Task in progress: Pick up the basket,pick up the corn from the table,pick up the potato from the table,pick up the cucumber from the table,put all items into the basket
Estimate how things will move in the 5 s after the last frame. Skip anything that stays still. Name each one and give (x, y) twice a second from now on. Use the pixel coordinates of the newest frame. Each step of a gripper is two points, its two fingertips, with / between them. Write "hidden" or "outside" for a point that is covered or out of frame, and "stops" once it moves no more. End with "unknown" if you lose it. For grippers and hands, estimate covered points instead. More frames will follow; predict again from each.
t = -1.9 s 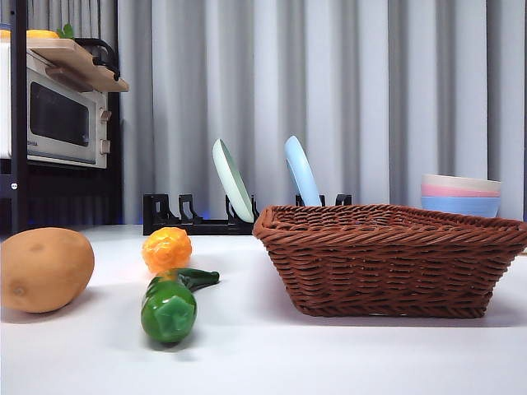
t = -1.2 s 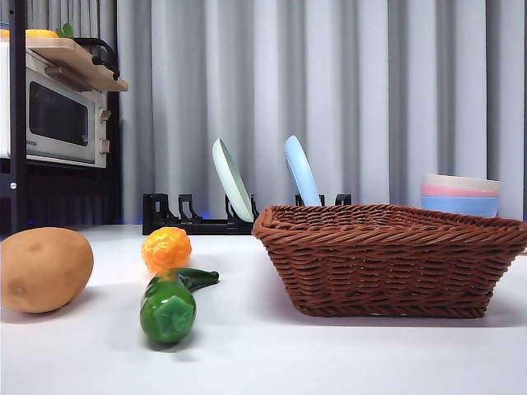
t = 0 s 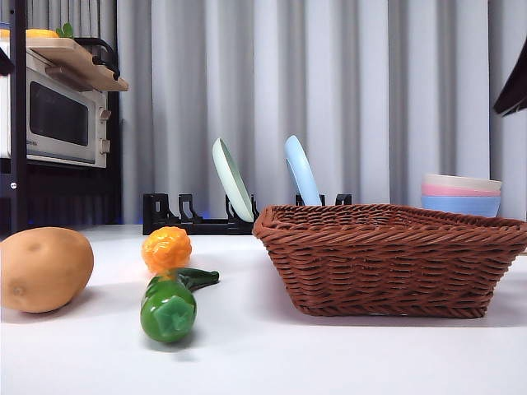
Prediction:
brown wicker basket: (391, 260) (391, 260) (391, 260) (399, 247) (409, 149) (413, 131) (410, 121) (341, 150) (318, 154) (314, 152) (314, 151)
yellow-orange corn cob: (167, 250) (167, 250) (167, 250) (167, 250) (167, 250) (162, 251) (140, 153) (202, 24) (280, 80) (304, 131) (300, 138)
left gripper: (8, 73)/(13, 67) (32, 61)/(37, 56) (36, 62)/(41, 57) (45, 71)/(52, 66) (100, 156)/(157, 130) (129, 230)/(190, 227) (116, 151)/(174, 153) outside (290, 120)/(354, 118) (199, 47)/(257, 54) outside
right gripper: (495, 109)/(501, 115) (458, 135)/(506, 161) (427, 207)/(490, 219) (430, 215)/(452, 219) (448, 119)/(459, 123) (459, 96)/(469, 100) (451, 91)/(462, 95) (386, 119)/(397, 122) (369, 121)/(380, 124) (367, 118)/(379, 122) (367, 117)/(379, 120)

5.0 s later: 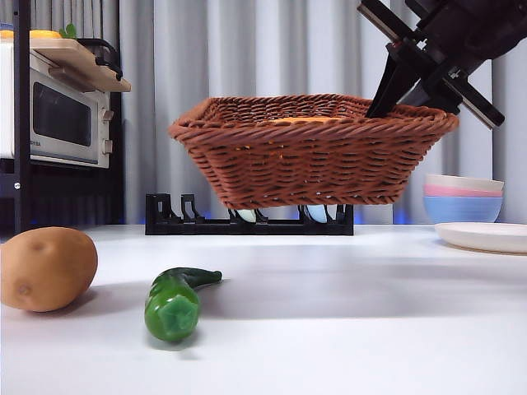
brown wicker basket: (314, 151) (313, 144) (315, 145) (315, 145) (309, 145) (310, 151) (310, 150) (321, 139) (329, 113) (331, 102) (330, 101)
yellow-orange corn cob: (300, 138) (300, 133) (302, 134) (302, 134) (297, 133) (279, 143) (267, 141) (276, 133) (286, 111) (290, 102) (288, 99)
tan potato: (45, 270) (45, 270) (44, 269) (52, 69) (172, 4) (240, 104) (285, 104) (305, 101) (300, 84) (298, 76) (298, 74)
green cucumber: (175, 303) (175, 303) (175, 303) (175, 303) (175, 303) (175, 303) (175, 303) (175, 303) (175, 303) (168, 302) (127, 317)
left gripper: outside (0, 158)/(81, 162) (0, 247)/(89, 254) (3, 60)/(101, 61) outside (206, 108)/(269, 100) outside (31, 76)/(128, 21) (76, 190)/(177, 161) (117, 287)/(195, 289) (87, 316)/(126, 339)
right gripper: (367, 117)/(379, 120) (364, 114)/(376, 117) (365, 114)/(377, 118) (366, 114)/(377, 118) (359, 114)/(371, 117) (357, 117)/(370, 120) (357, 116)/(370, 120) (368, 111)/(379, 114) (375, 91)/(386, 94) (375, 83)/(386, 85) (375, 81)/(386, 84)

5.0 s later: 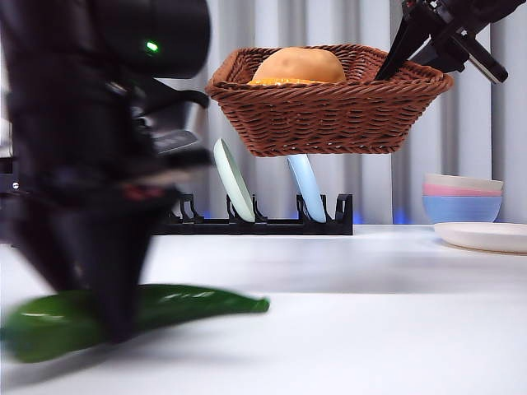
brown wicker basket: (329, 100) (329, 101) (326, 109) (302, 114) (298, 117) (296, 118) (282, 179) (279, 226) (278, 254) stops
yellow-orange corn cob: (287, 98) (287, 99) (281, 104) (262, 112) (259, 116) (258, 117) (247, 174) (253, 223) (257, 252) stops
tan potato: (298, 73) (297, 75) (294, 80) (268, 77) (261, 78) (264, 78) (255, 144) (257, 194) (258, 223) stops
green cucumber: (124, 318) (82, 2) hidden (263, 16) (265, 53) hidden hidden hidden hidden hidden hidden
left gripper: (82, 317)/(120, 341) outside outside (232, 26)/(261, 38) (224, 63)/(251, 66) (217, 70)/(263, 59) outside outside outside outside outside
right gripper: (375, 81)/(386, 83) (375, 81)/(386, 83) (374, 81)/(385, 85) (357, 75)/(369, 79) (354, 74)/(366, 78) (353, 75)/(365, 79) (338, 138)/(353, 142) (331, 146)/(379, 173) (349, 88)/(401, 117) outside (432, 23)/(439, 28)

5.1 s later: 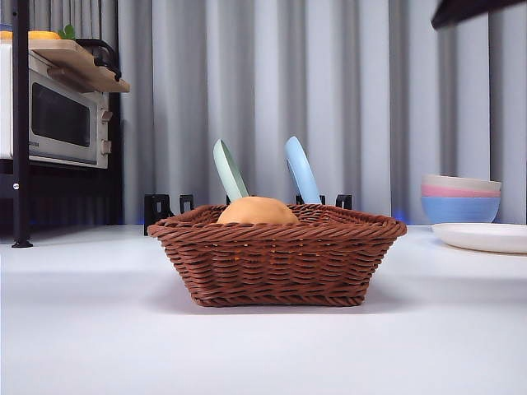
left gripper: outside (38, 24)/(45, 16) (33, 30)/(40, 23) (20, 18)/(26, 11) outside outside outside outside outside outside outside
right gripper: (432, 23)/(439, 28) (446, 52)/(456, 58) (447, 52)/(456, 58) (447, 53)/(457, 58) (447, 53)/(457, 58) (447, 53)/(457, 58) (447, 53)/(457, 58) (455, 49)/(465, 54) (483, 35)/(491, 41) outside outside

